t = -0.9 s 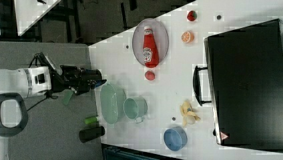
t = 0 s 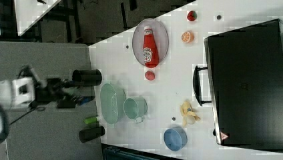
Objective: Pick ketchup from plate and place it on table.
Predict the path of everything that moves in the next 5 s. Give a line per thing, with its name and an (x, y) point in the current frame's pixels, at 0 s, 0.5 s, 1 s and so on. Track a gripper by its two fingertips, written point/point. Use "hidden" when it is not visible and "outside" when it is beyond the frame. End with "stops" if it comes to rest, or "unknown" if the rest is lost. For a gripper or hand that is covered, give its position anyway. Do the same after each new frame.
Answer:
red ketchup bottle: (150, 48) (150, 48) (150, 48) (150, 49) (149, 50) (149, 50) (128, 51) (111, 56) (137, 74) (154, 85) (164, 87)
black robot gripper: (94, 98)/(83, 84) (120, 82)/(111, 74) (147, 67)/(139, 64) (156, 59)/(148, 58) (158, 55)/(149, 55) (157, 55)/(149, 55) (138, 60)/(130, 60) (122, 67)/(114, 68) (146, 87)/(139, 87) (159, 96)/(153, 95) (164, 95)/(157, 94)

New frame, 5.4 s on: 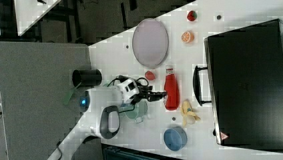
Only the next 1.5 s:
black robot gripper: (167, 94)/(161, 93) (145, 97)/(136, 91) (122, 100)/(112, 89) (103, 102)/(90, 88)

